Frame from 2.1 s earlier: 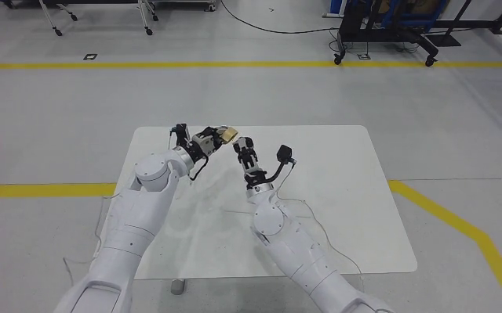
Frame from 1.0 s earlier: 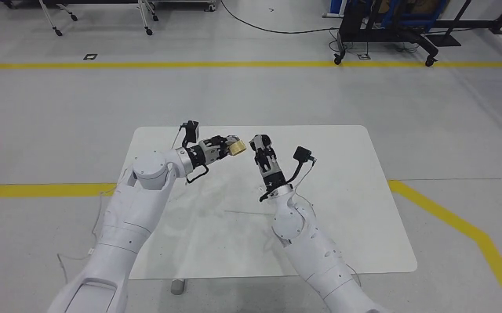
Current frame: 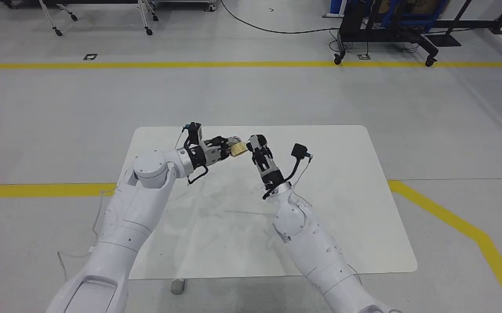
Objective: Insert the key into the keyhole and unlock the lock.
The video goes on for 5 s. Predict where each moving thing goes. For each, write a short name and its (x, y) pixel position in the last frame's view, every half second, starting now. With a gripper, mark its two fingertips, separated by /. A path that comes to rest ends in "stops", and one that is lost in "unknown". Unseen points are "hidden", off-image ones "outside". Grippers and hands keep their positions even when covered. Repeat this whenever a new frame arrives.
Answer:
brass padlock: (237, 147) (235, 145) (238, 148) (237, 147) (235, 146) (234, 145) (234, 144) (234, 143) (232, 140) stops
small metal key: (249, 142) (249, 142) (249, 141) (247, 143) (246, 146) (246, 148) (246, 150) (247, 152) (244, 151) stops
robot's left gripper: (241, 140)/(241, 140) (239, 138)/(239, 138) (242, 142)/(242, 141) (242, 141)/(242, 141) (241, 140)/(241, 139) (240, 139)/(240, 139) (239, 138)/(239, 138) (238, 137)/(238, 136) (233, 131)/(233, 131) stops
robot's right gripper: (253, 135)/(253, 135) (253, 136)/(253, 136) (254, 134)/(254, 134) (250, 136)/(250, 136) (249, 139)/(249, 139) (248, 143)/(248, 143) (249, 148)/(249, 148) (246, 153)/(247, 153) (244, 154)/(244, 154) stops

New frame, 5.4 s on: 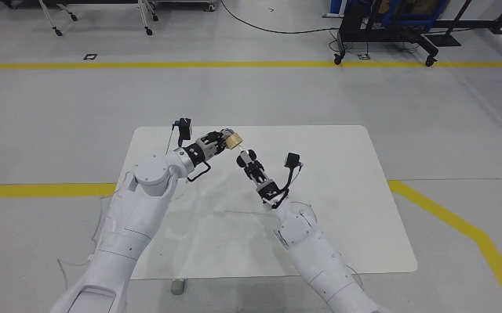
robot's right gripper: (242, 151)/(242, 151) (239, 150)/(240, 150) (240, 154)/(240, 154) (239, 156)/(239, 156) (238, 154)/(238, 154) (240, 151)/(240, 151) (241, 149)/(241, 152) (246, 148)/(245, 157) (248, 150)/(239, 166) (242, 150)/(241, 154) (238, 152)/(238, 152)

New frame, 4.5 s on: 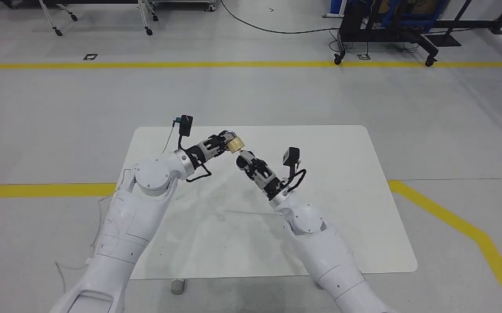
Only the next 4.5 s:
brass padlock: (234, 142) (234, 142) (236, 140) (236, 141) (237, 143) (238, 145) (240, 146) (252, 160) (264, 176) (273, 187)
small metal key: (240, 152) (239, 153) (244, 151) (244, 151) (244, 153) (245, 154) hidden hidden hidden (285, 195)
robot's left gripper: (235, 135)/(235, 135) (236, 136)/(236, 135) (237, 134)/(237, 134) (237, 135)/(237, 135) (238, 136)/(238, 136) (239, 138)/(239, 137) (241, 141)/(241, 140) (232, 150)/(241, 131) (230, 150)/(240, 130) (228, 148)/(238, 129)
robot's right gripper: (242, 150)/(241, 154) (238, 152)/(238, 152) (245, 149)/(245, 150) (245, 150)/(244, 150) (249, 145)/(240, 155) (246, 145)/(243, 154) (245, 149)/(245, 149) (257, 154)/(257, 154) (268, 176)/(271, 183) (299, 148)/(306, 174)

